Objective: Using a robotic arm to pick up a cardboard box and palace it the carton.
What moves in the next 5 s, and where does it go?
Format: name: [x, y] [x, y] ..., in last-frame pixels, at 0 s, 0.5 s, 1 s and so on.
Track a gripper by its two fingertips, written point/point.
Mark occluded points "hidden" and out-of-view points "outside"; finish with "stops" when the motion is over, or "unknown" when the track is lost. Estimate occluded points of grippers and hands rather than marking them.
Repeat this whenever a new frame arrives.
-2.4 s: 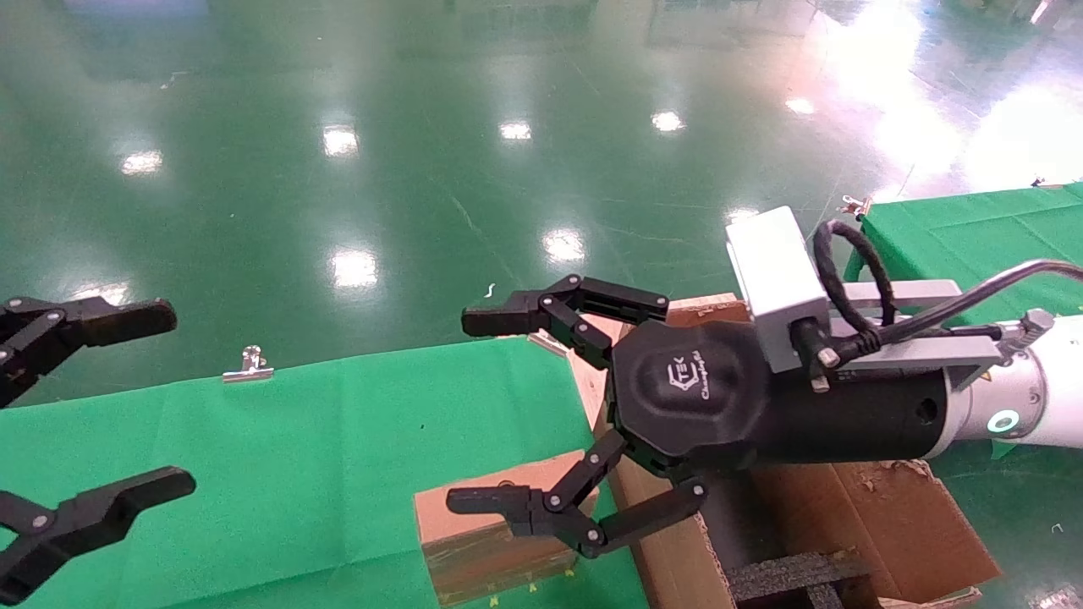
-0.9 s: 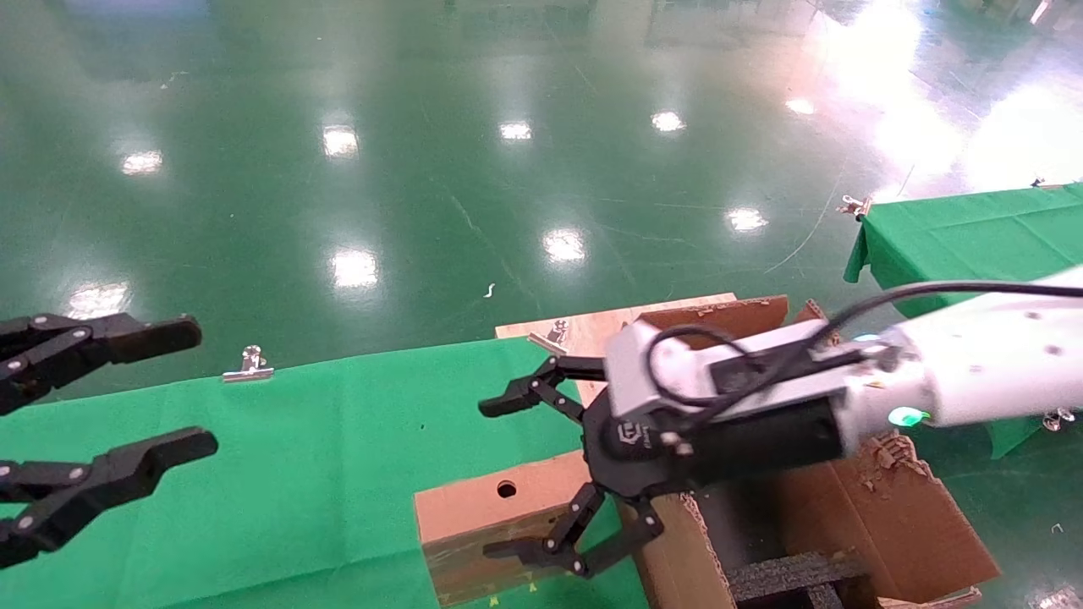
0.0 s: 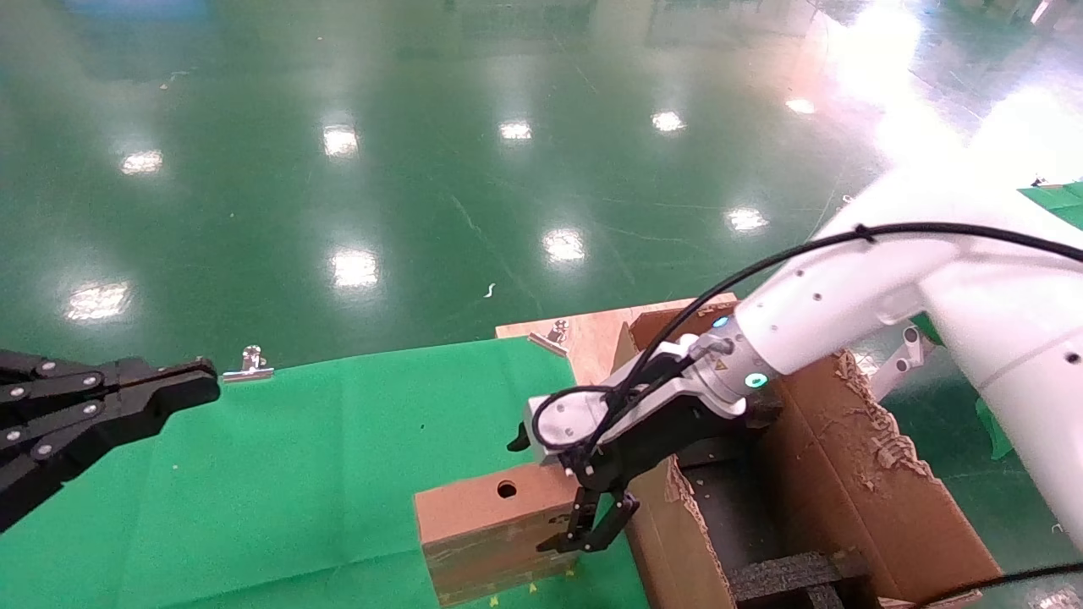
small cardboard box with hole: [504, 526] [504, 526] [504, 526] [505, 528] [508, 510] [512, 385] [603, 298] [806, 326] [870, 387] [868, 384] [857, 418]
robot's left gripper: [91, 410]/[88, 397] [90, 407]/[89, 400] [90, 418]/[86, 390] [82, 454]/[68, 364] [62, 487]/[42, 347] [55, 497]/[34, 343] stops
robot's right gripper: [545, 541]/[519, 464] [562, 538]/[529, 467] [559, 536]/[529, 470] [550, 529]/[530, 484] [537, 509]/[528, 486] [544, 381]/[539, 358] [650, 290]/[649, 267] [851, 323]/[855, 302] [912, 389]/[916, 370] [902, 393]/[908, 375] [894, 419]/[906, 409]

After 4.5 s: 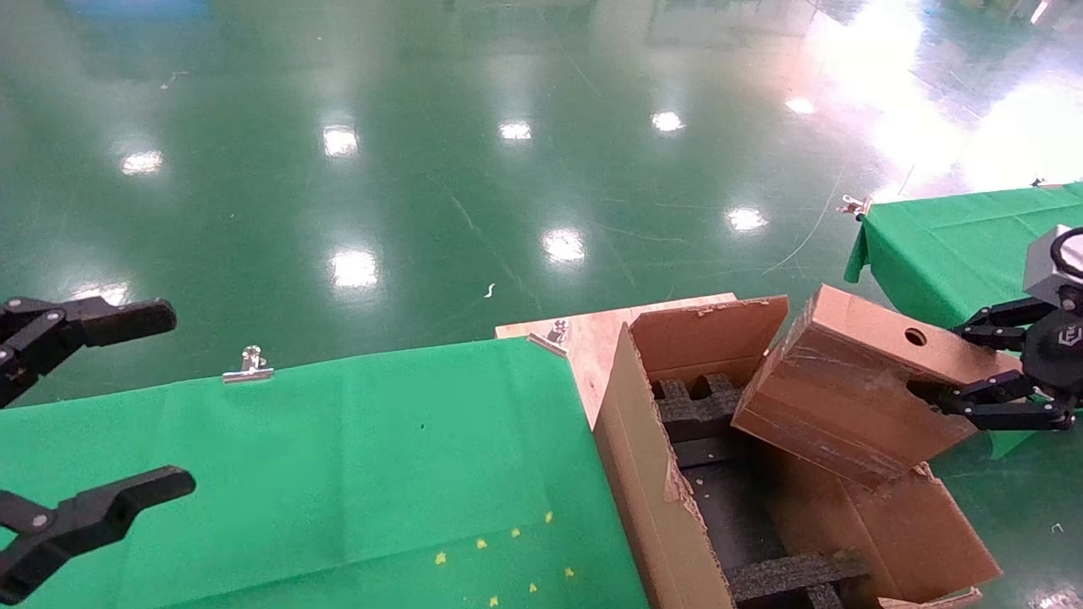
small cardboard box with hole: [868, 384] [857, 418] [863, 438] [857, 450] [852, 434] [843, 436] [834, 445] [824, 455] [820, 469] [819, 480] [816, 485]
robot's right gripper: [902, 393]/[908, 375] [894, 419]/[906, 409] [887, 445]/[903, 440] [873, 446]/[889, 443] [869, 425]/[885, 422] [860, 432]/[875, 428] [852, 441]/[867, 437] [843, 454]/[858, 450] [838, 469]/[852, 465] [838, 488]/[851, 484] [830, 497]/[842, 493]

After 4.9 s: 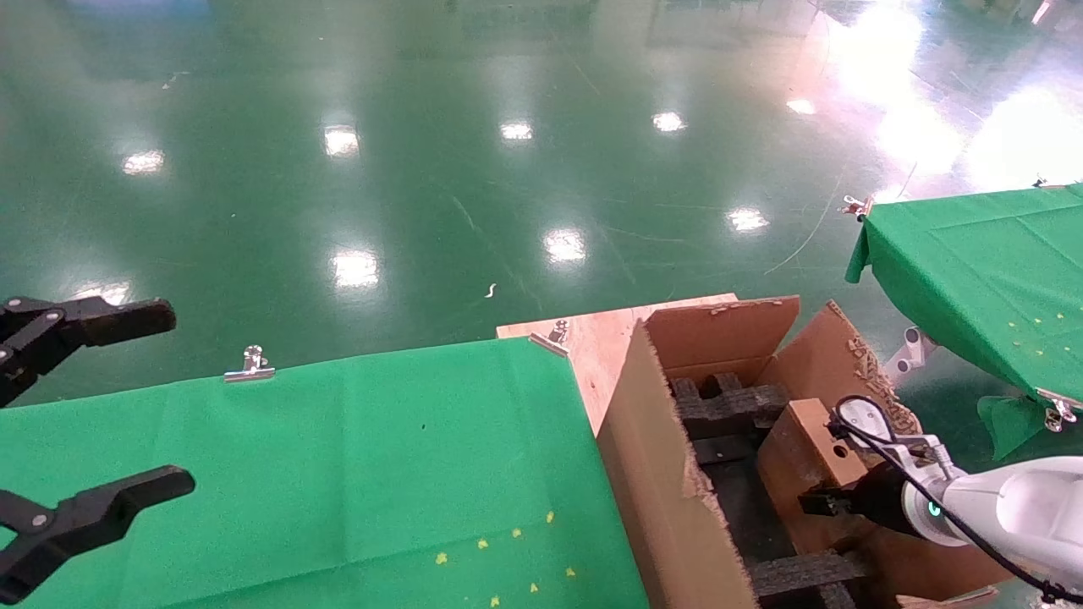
small cardboard box with hole: [817, 484] [811, 491] [811, 494] [799, 504] [790, 513] stops
robot's right gripper: [832, 495]/[844, 490] [827, 507]/[839, 502] [826, 500]/[841, 495] [816, 478]/[848, 468] [750, 394]/[799, 377] [684, 272]/[740, 256] [677, 260]/[734, 245] [646, 306]/[698, 286] [575, 370]/[620, 338] [491, 427]/[524, 366] [451, 480]/[461, 356]

